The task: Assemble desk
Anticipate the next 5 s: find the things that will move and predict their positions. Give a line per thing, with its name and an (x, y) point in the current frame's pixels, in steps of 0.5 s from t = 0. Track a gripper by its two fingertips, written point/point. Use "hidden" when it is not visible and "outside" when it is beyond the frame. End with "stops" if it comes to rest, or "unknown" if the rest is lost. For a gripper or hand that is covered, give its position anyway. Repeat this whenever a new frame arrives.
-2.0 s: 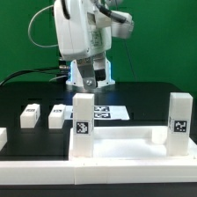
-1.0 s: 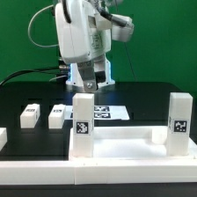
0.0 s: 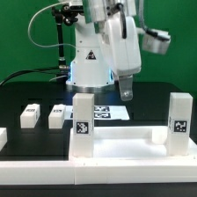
white desk top: (132, 147) (132, 147) (132, 147) (132, 147) (132, 147) (132, 147) (127, 145) (117, 141) (114, 139) (126, 139) (124, 137)
white desk leg: (83, 125) (83, 125) (83, 125) (83, 125) (83, 125) (83, 125) (85, 125) (98, 125) (122, 124) (154, 122) (163, 116)
white desk leg: (179, 124) (179, 124) (179, 124) (179, 124) (179, 125) (179, 125) (175, 121) (165, 112) (157, 105) (147, 101) (131, 99)
gripper: (120, 87)/(127, 95) (117, 109)/(120, 119) (119, 115)/(123, 126) (120, 125)/(124, 138) (121, 130)/(122, 132) (122, 131)/(122, 132) (121, 131)/(121, 132) (97, 127)/(99, 128) (88, 127)/(90, 128) (89, 133)/(92, 133) (86, 133)/(89, 133)

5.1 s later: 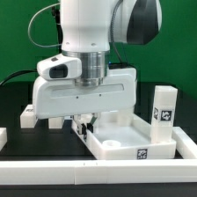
white desk top: (123, 137) (119, 136) (108, 136) (104, 139) (107, 141) (118, 143) (129, 145) (130, 147) stops
white desk leg: (164, 115) (167, 112) (156, 109) (147, 106) (141, 104) hidden hidden (163, 110) stops
white desk leg: (127, 98) hidden hidden hidden (69, 104) (76, 106) (83, 108) (83, 110) stops
gripper: (85, 133)/(88, 133) (90, 142)/(92, 141) (88, 145)/(90, 144) (104, 148)/(105, 147) (103, 149)/(103, 148) (120, 147)/(120, 147) (136, 157)/(136, 156) (135, 160)/(132, 154) (135, 163)/(130, 152) (134, 162)/(129, 150) (119, 119)/(121, 111)

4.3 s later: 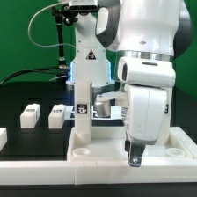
gripper: (134, 163)/(130, 152) (129, 127)/(127, 118) (114, 119)/(125, 113) (68, 98)/(94, 95) (32, 89)/(69, 88) (8, 86)/(47, 85) outside/(34, 86) (1, 92)/(32, 91) (17, 94)/(44, 91) (21, 98)/(46, 95) (27, 101)/(51, 98)

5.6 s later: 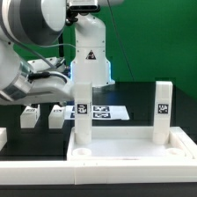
white desk leg: (57, 116) (57, 116) (58, 116) (59, 116) (59, 116) (59, 116) (59, 116) (59, 116) (58, 116) (58, 116) (59, 100)
gripper: (37, 106)/(60, 104) (42, 111)/(65, 110) (43, 114)/(67, 113) (44, 116)/(67, 114) (50, 115)/(60, 115) (49, 115)/(59, 114) (47, 115)/(61, 115) (43, 115)/(65, 115) (47, 115)/(61, 115) (49, 115)/(59, 115) (48, 104)/(58, 103)

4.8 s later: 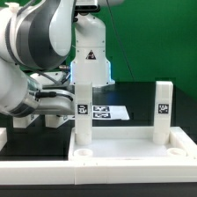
white desk leg: (58, 116) (60, 77) (79, 71) (98, 66) (115, 61) (130, 63) (159, 68) (166, 79) (174, 89) (180, 102) (180, 112)
gripper: (49, 114)/(59, 114) (48, 79)/(59, 77) (75, 53)/(86, 52) (89, 59)/(101, 58) (103, 45)/(117, 43) (122, 40)/(139, 38) (149, 42)/(167, 40) (161, 57)/(179, 56) (162, 59)/(180, 59) (171, 78)/(189, 77) (170, 87)/(188, 86)

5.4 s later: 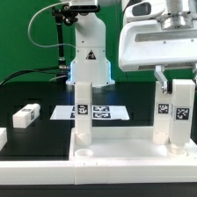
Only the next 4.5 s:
white desk leg: (182, 117) (181, 123) stops
gripper: (174, 91)/(191, 90) (173, 97)/(190, 97) (172, 97)/(189, 96) (162, 98)/outside (161, 98)/outside (158, 83)/outside (156, 83)/outside (163, 89)/outside (163, 98)/outside (173, 98)/(192, 99)

